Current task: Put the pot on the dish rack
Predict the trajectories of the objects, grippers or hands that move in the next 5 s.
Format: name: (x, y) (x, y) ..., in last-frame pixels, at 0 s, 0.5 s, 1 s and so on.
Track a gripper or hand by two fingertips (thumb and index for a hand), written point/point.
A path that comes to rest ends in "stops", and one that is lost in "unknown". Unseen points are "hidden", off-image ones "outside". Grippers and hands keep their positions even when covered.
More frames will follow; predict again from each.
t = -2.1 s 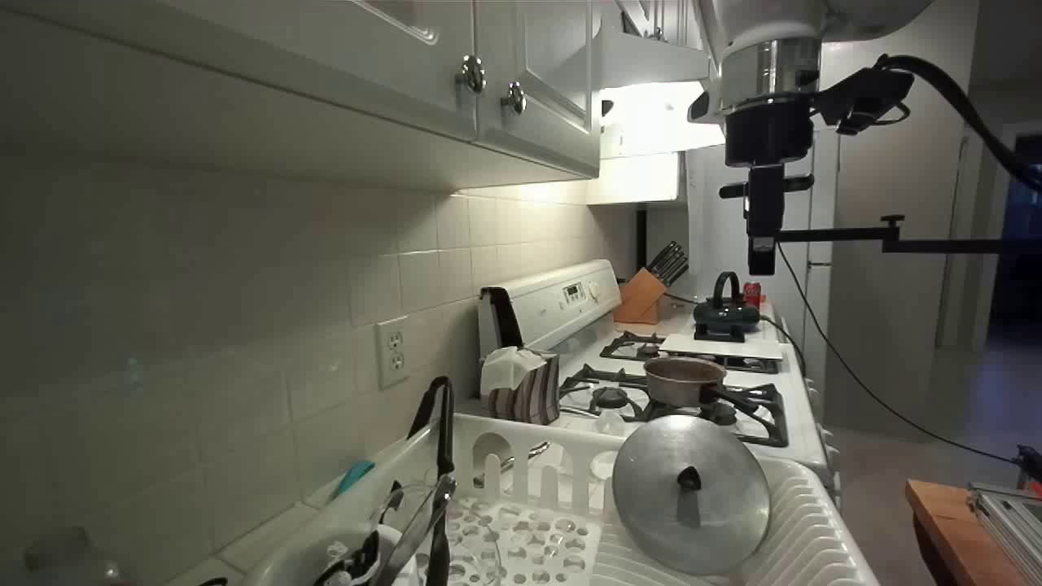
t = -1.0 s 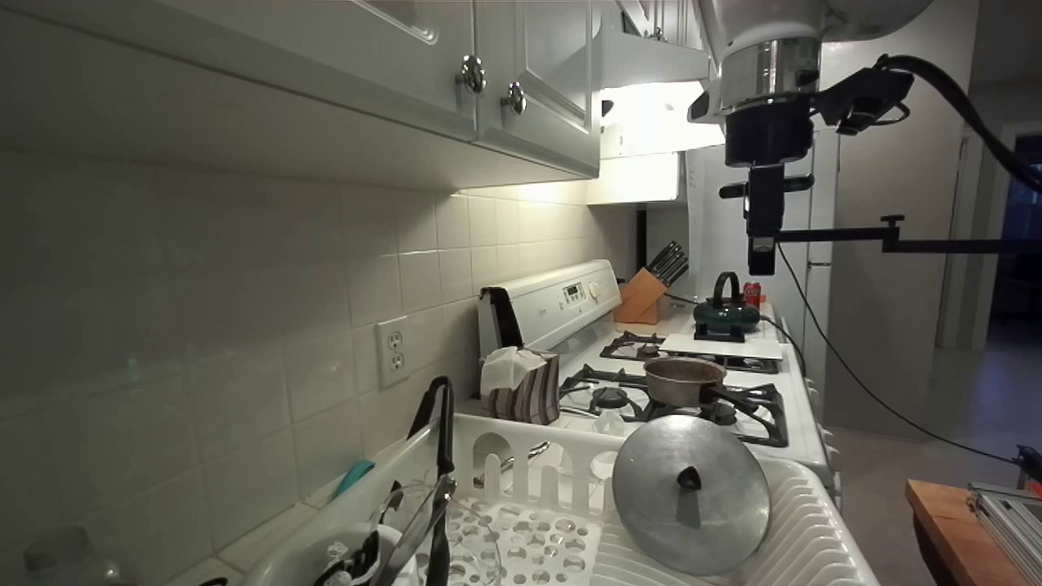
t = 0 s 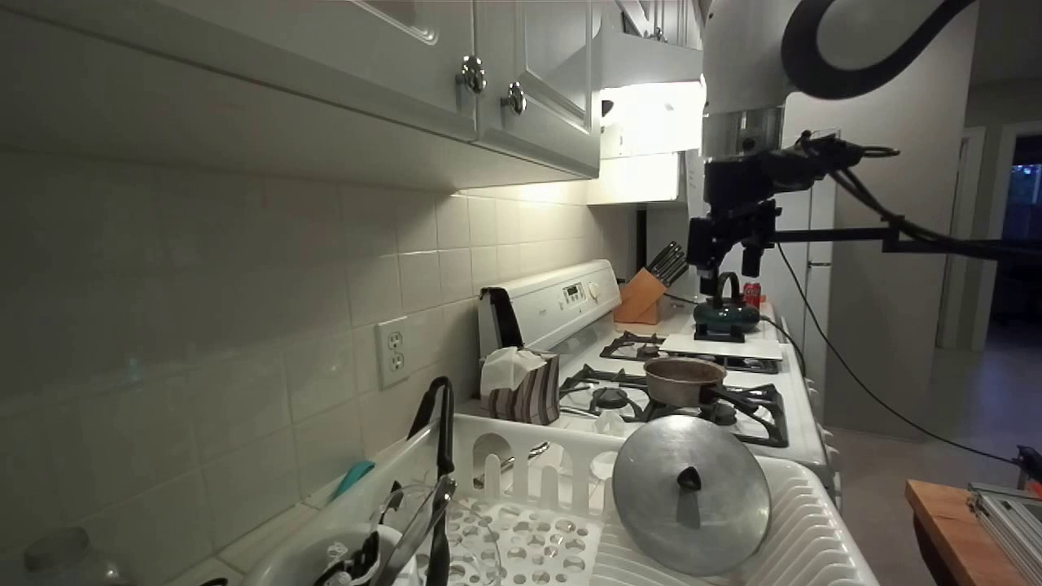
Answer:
metal saucepan with black handle: (689, 383) (689, 383) (689, 383) (689, 383) (689, 383) (689, 383) (689, 383) (687, 376) (686, 363) (686, 349) (688, 327)
gripper: (748, 276)/(709, 293) (764, 317)/(725, 348) (762, 356)/(722, 390) (752, 371)/(718, 407) (762, 373)/(736, 415) (768, 375)/(746, 417) (763, 379)/(748, 408) (749, 384)/(747, 390) (749, 371)/(748, 374) (752, 354)/(751, 357) (764, 328)/(763, 332)

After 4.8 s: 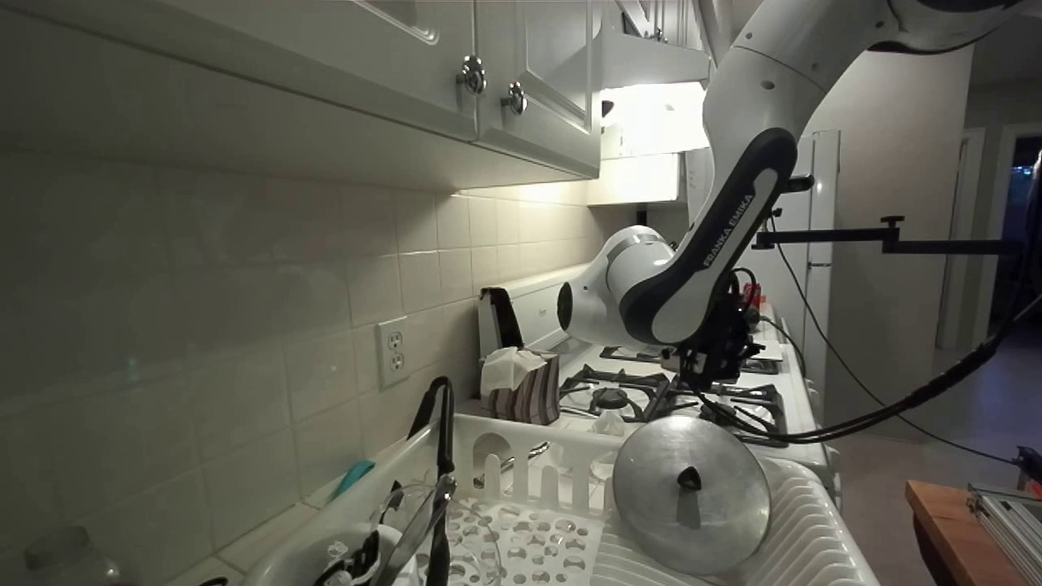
metal saucepan with black handle: (689, 343) (687, 303) (687, 260) (691, 232) (669, 238) (597, 269) hidden hidden hidden hidden hidden
gripper: (758, 346)/(757, 349) (767, 293)/(766, 297) (782, 264)/(780, 268) (801, 248)/(798, 251) (784, 253)/(781, 257) (675, 280)/(673, 284) (609, 326)/(607, 330) (568, 356)/(565, 360) (554, 381)/(551, 384) (554, 380)/(551, 384) (558, 388)/(555, 392)

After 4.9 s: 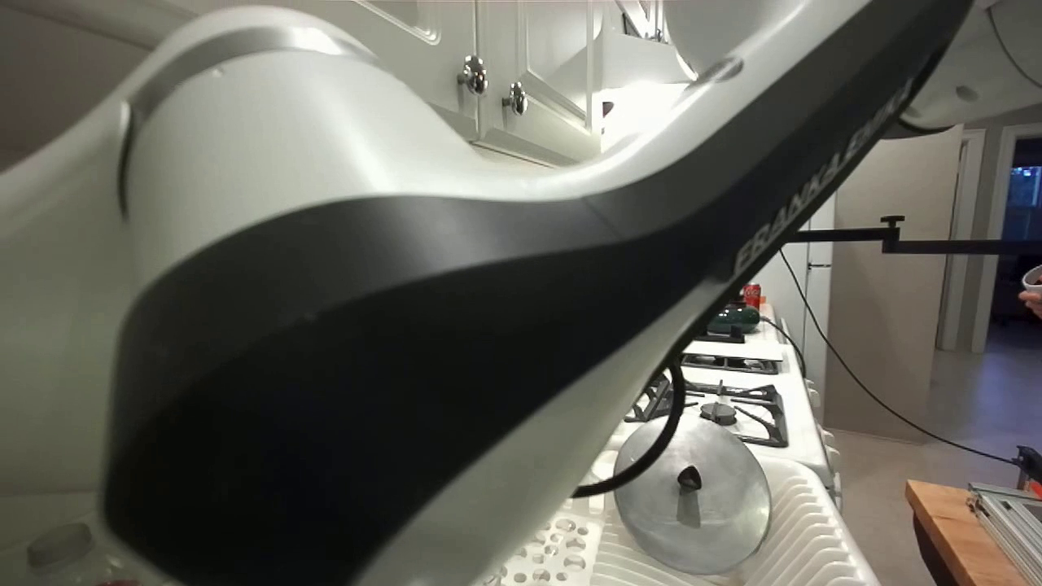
metal saucepan with black handle: hidden hidden hidden hidden hidden hidden hidden (517, 477) (583, 508) (592, 503) (598, 474)
human hand: (1037, 278)/(1021, 296) (1017, 272)/(995, 290) (1013, 268)/(995, 288) (1010, 264)/(998, 285) outside outside outside outside outside outside (998, 246)/(980, 260)
gripper: (556, 383)/(553, 387) (575, 411)/(572, 415) (615, 407)/(612, 411) (604, 410)/(601, 414) (612, 429)/(608, 433) (634, 444)/(630, 448) (629, 494)/(626, 499) (676, 534)/(673, 539) outside outside (753, 581)/(748, 584)

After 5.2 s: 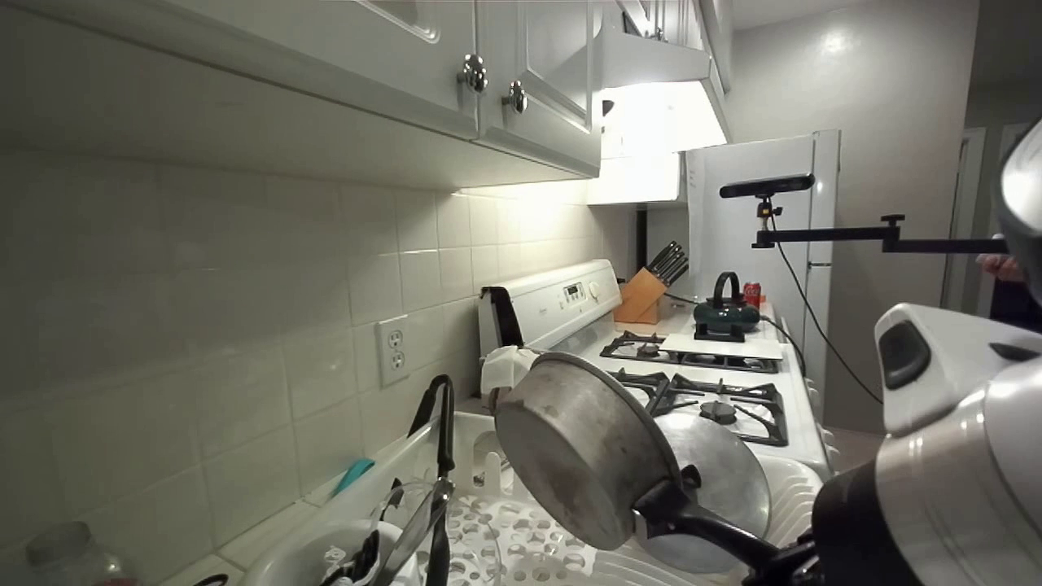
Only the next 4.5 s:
metal saucepan with black handle: (601, 459) (612, 466) (611, 474) (648, 491) (723, 485) (697, 499) (672, 512) (654, 527) (672, 529) (695, 516)
white plastic dish rack: (573, 534) (573, 534) (573, 534) (575, 534) (584, 534) (584, 534) (583, 534) (583, 534) (588, 532) (605, 531)
round metal lid with black knob: (690, 493) (690, 493) (690, 493) (690, 493) hidden hidden hidden (690, 487) (688, 481) (685, 471)
human hand: (998, 246)/(980, 260) outside outside (1027, 208)/(1017, 229) (1011, 212)/(992, 234) outside outside outside outside (1014, 207)/(995, 228)
gripper: (754, 584)/outside (754, 584)/outside outside outside outside (814, 574)/(810, 577) outside outside outside (907, 547)/outside

